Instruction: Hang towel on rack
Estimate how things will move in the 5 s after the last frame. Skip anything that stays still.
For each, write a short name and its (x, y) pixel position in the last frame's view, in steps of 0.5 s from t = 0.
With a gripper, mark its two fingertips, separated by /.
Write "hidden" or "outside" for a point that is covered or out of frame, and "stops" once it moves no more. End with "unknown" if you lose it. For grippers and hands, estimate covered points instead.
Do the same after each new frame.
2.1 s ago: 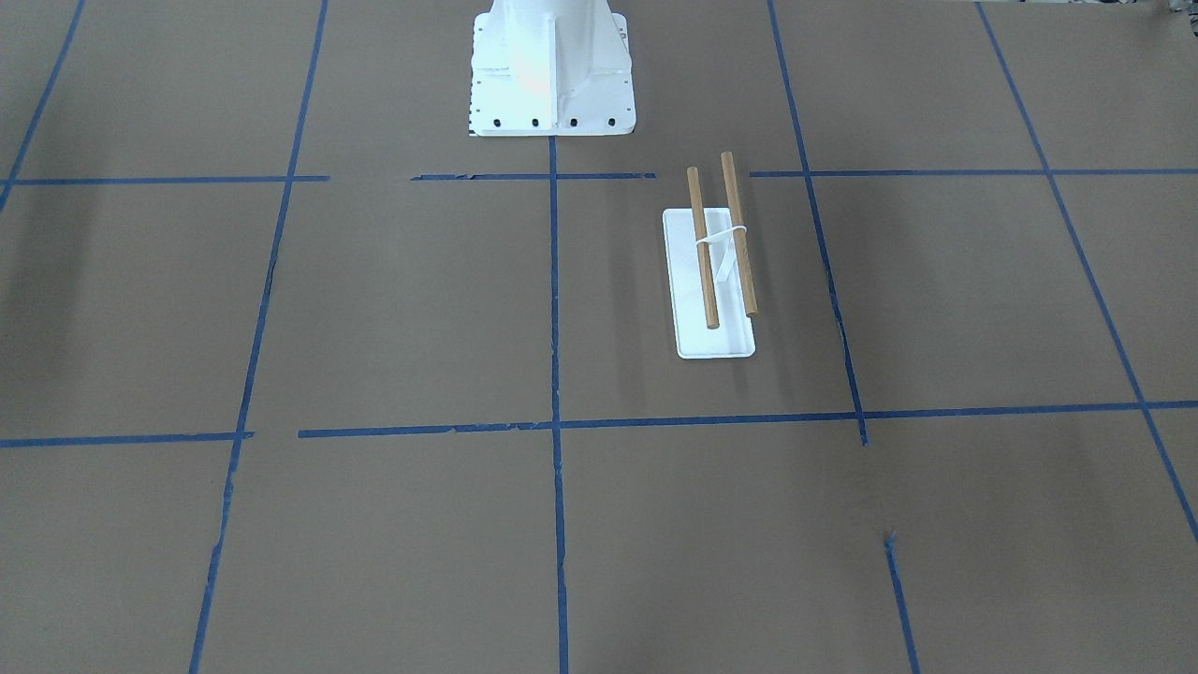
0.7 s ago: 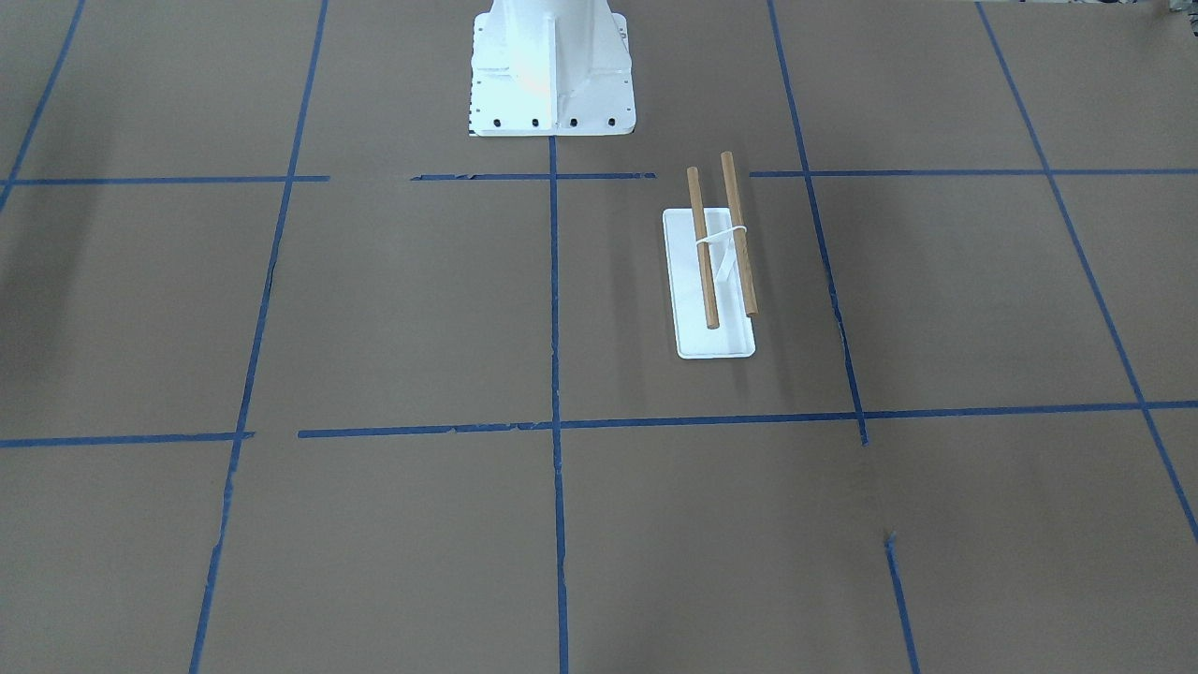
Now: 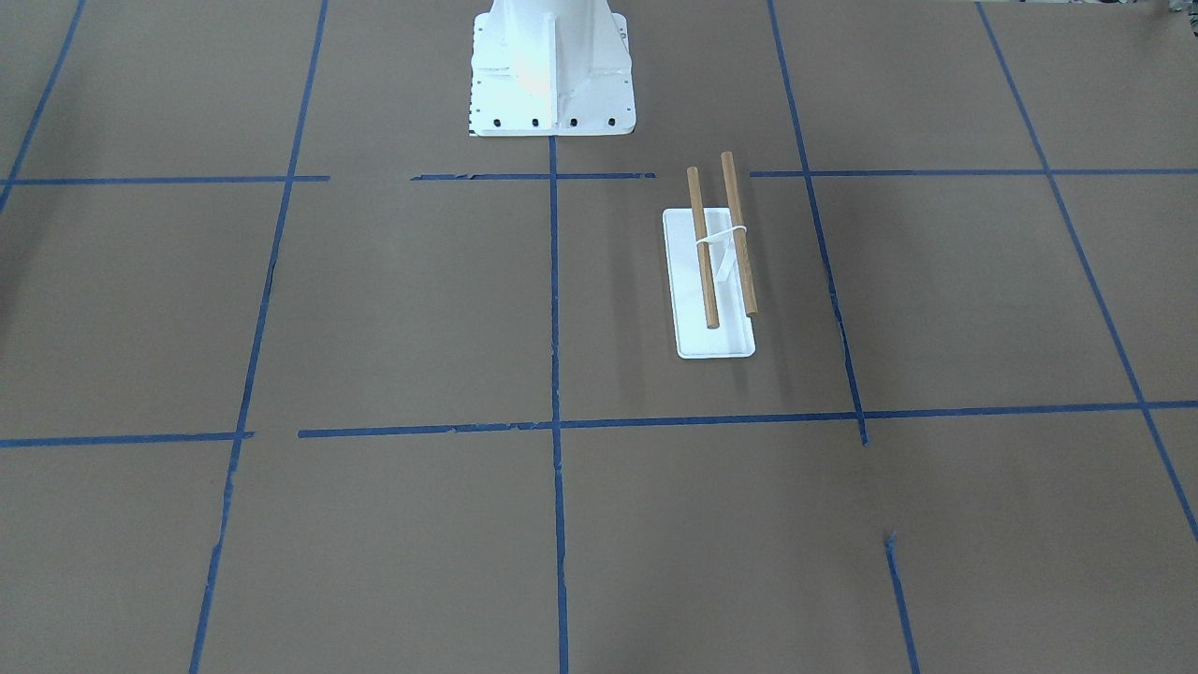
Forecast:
purple towel: hidden hidden hidden hidden hidden hidden (47, 272) (124, 256) (264, 245) (403, 235) (520, 223)
robot's left gripper: outside outside outside outside outside outside outside (1167, 299)/(1110, 287) (979, 305)/(920, 309) (795, 268)/(735, 281) (672, 216)/(615, 242)
robot's right gripper: outside outside outside outside outside outside outside (80, 65)/(79, 65) (299, 38)/(298, 39) (428, 63)/(426, 64) (490, 86)/(489, 87)

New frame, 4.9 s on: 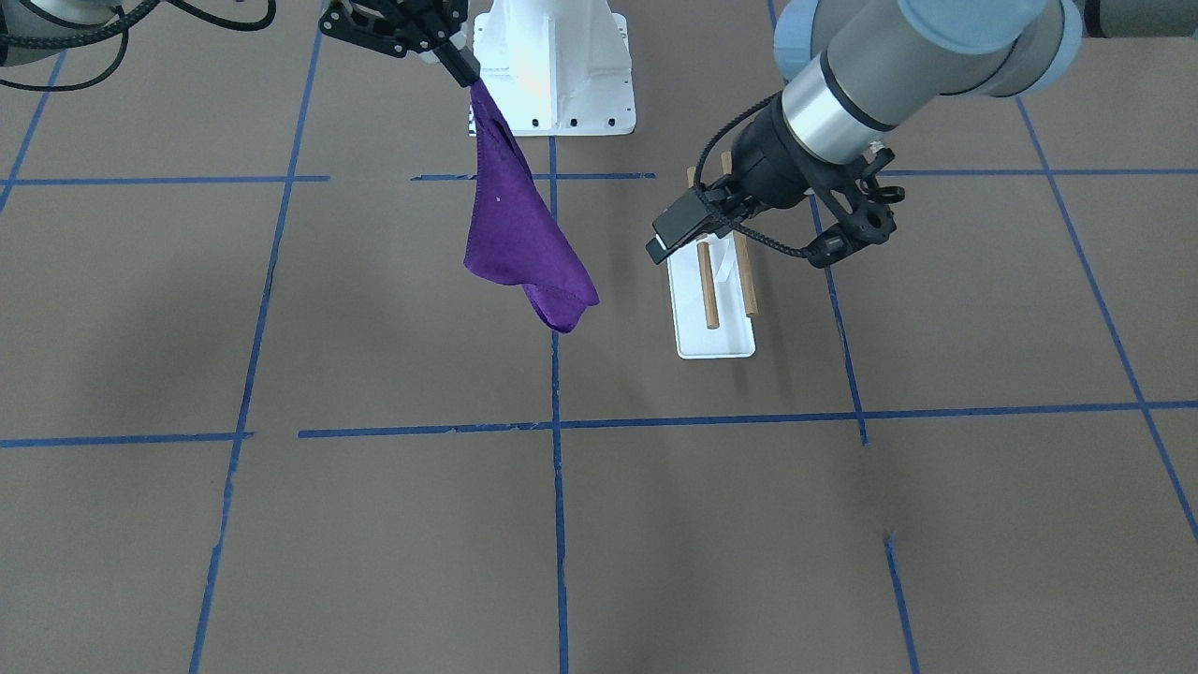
purple towel: (518, 227) (527, 204) (535, 181) (538, 169) (537, 170) (535, 170) (587, 209) (641, 250) (679, 274) (697, 275) (715, 276)
robot's left gripper: (690, 223)/(633, 247) (624, 207)/(567, 234) (612, 216)/(559, 243) (607, 228)/(555, 254) (590, 238)/(564, 251) (579, 240)/(577, 241) (587, 258)/(586, 259) (643, 246)/(642, 247) (745, 231)/(744, 231) (830, 247)/(829, 247) (834, 258)/(832, 259)
robot's right gripper: (481, 85)/(480, 86) (527, 75)/(525, 76) (542, 38)/(541, 40) outside/(548, 1) outside outside/(515, 3) (442, 43)/(381, 83) (372, 78)/(293, 118) (347, 111)/(269, 142) (301, 169)/(225, 185) (282, 187)/(206, 199)

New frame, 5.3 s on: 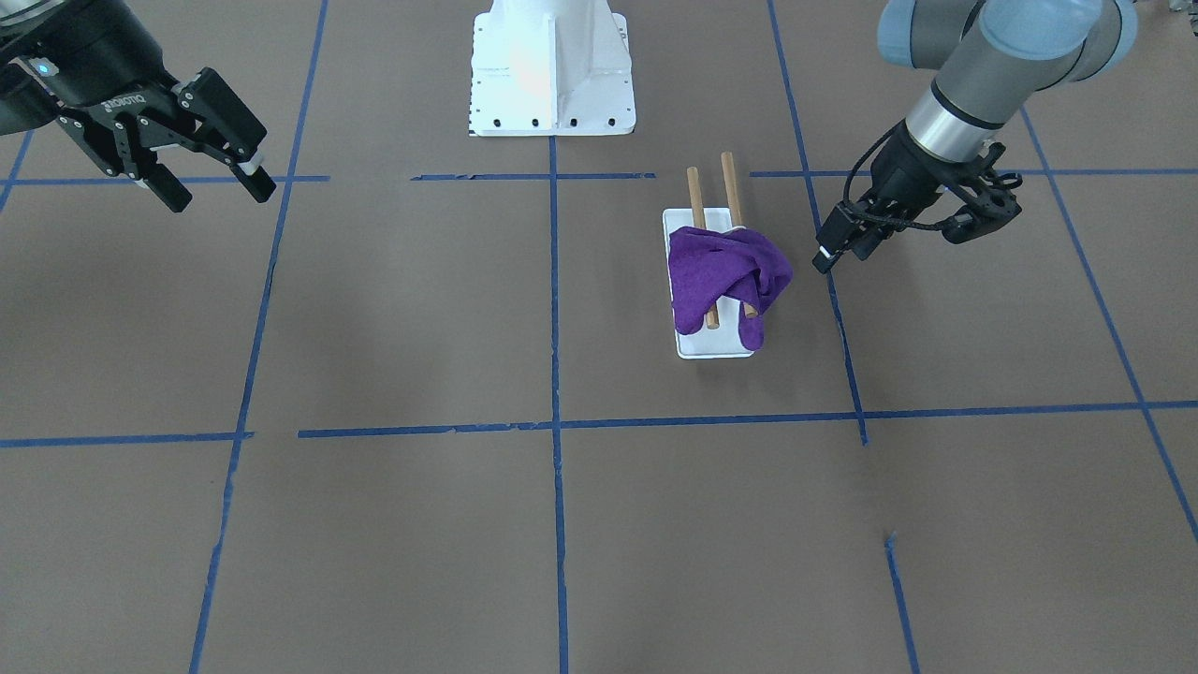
robot's left gripper: (849, 260)/(822, 269) (904, 273)/(847, 280) (1070, 333)/(995, 323) outside/(1192, 310) outside/(1184, 246) outside/(1185, 235) outside outside outside stops
robot's right gripper: (271, 197)/(195, 206) (196, 250)/(119, 250) (34, 294)/outside outside outside outside outside outside outside stops

